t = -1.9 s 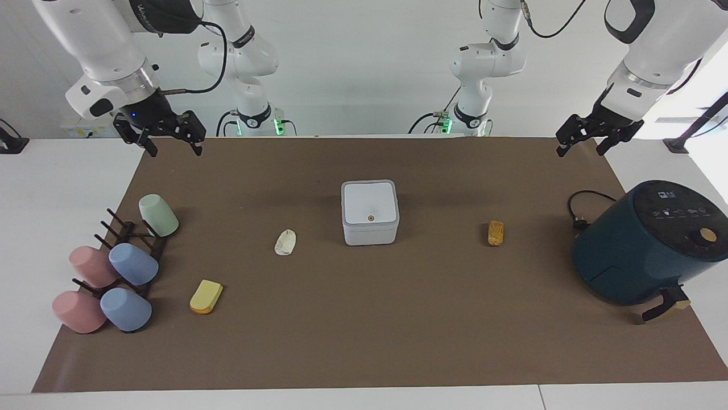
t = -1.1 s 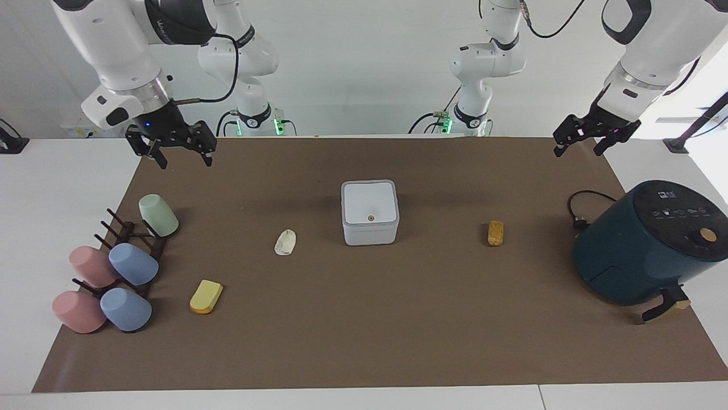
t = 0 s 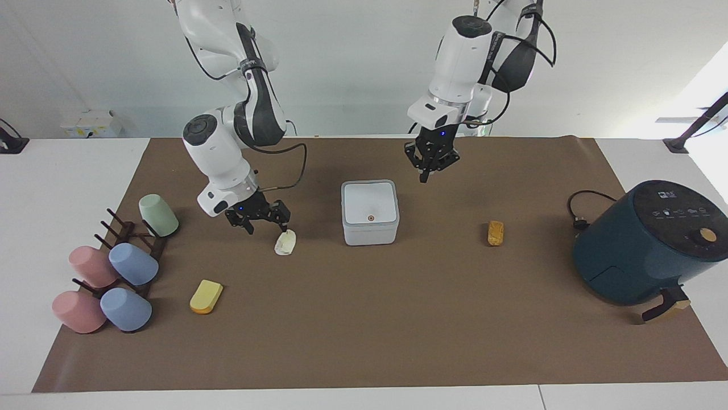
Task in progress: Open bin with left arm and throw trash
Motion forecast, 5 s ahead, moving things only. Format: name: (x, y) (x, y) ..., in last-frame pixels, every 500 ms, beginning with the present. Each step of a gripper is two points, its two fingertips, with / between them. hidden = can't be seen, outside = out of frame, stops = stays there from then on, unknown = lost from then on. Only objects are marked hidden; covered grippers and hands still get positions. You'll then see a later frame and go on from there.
white bin lid: (370, 202) (370, 202) (370, 202) (370, 196) (369, 185) (369, 177) stops
white crumpled scrap: (286, 241) (286, 241) (286, 241) (279, 234) (290, 220) (341, 203) (370, 201) (364, 216) (371, 217) stops
robot's left gripper: (423, 182)/(423, 182) (382, 213)/(382, 213) (373, 218)/(374, 218) (373, 210)/(374, 210) (411, 171)/(412, 171) (462, 168)/(466, 168) (518, 173)/(550, 171) (554, 162)/(590, 158) (553, 183)/(588, 178) (510, 219)/(541, 217) (482, 231)/(511, 230)
robot's right gripper: (254, 233)/(284, 231) (266, 244)/(291, 243) (277, 244)/(285, 244) (278, 238)/(278, 238) (272, 223)/(273, 223) (336, 205)/(337, 205) (367, 202)/(368, 202) (356, 194)/(379, 198) (274, 233)/(309, 230) (200, 270)/(238, 270) (184, 294)/(220, 295)

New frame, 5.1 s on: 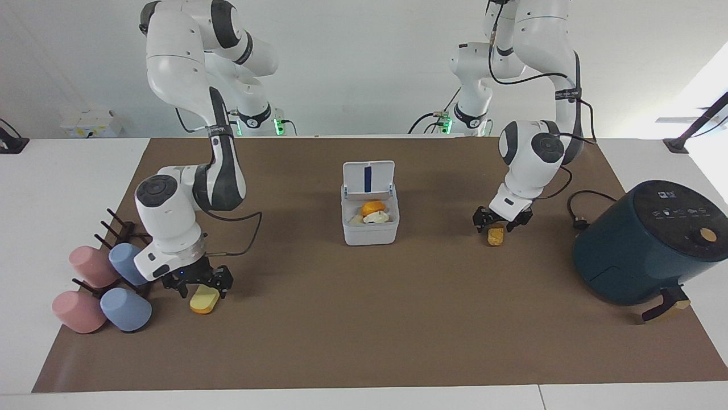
yellow sponge-like piece: (206, 296) (206, 296) (203, 298) (213, 286) (227, 264) (292, 236) (350, 222) (364, 212) (367, 206) (376, 214) (377, 213)
small orange-brown block: (496, 232) (496, 231) (448, 211) (396, 211) (376, 207) stops
rounded orange bun: (373, 208) (373, 208) (373, 208) (373, 208) (354, 212) stops
robot's left gripper: (481, 231)/(509, 230) (487, 232)/(500, 232) (439, 209)/(454, 209) (377, 197)/(391, 199) (369, 190)/(401, 194) (448, 184)/(481, 182) (516, 178)/(550, 176) (561, 155)/(597, 152) stops
robot's right gripper: (186, 295)/(221, 296) (190, 295)/(225, 295) (199, 295)/(214, 295) (210, 284)/(214, 284) (229, 257)/(232, 257) (297, 226)/(300, 227) (360, 215)/(362, 216) (372, 206)/(374, 207) (375, 198)/(382, 203) (363, 193)/(386, 207) (306, 217)/(337, 223)

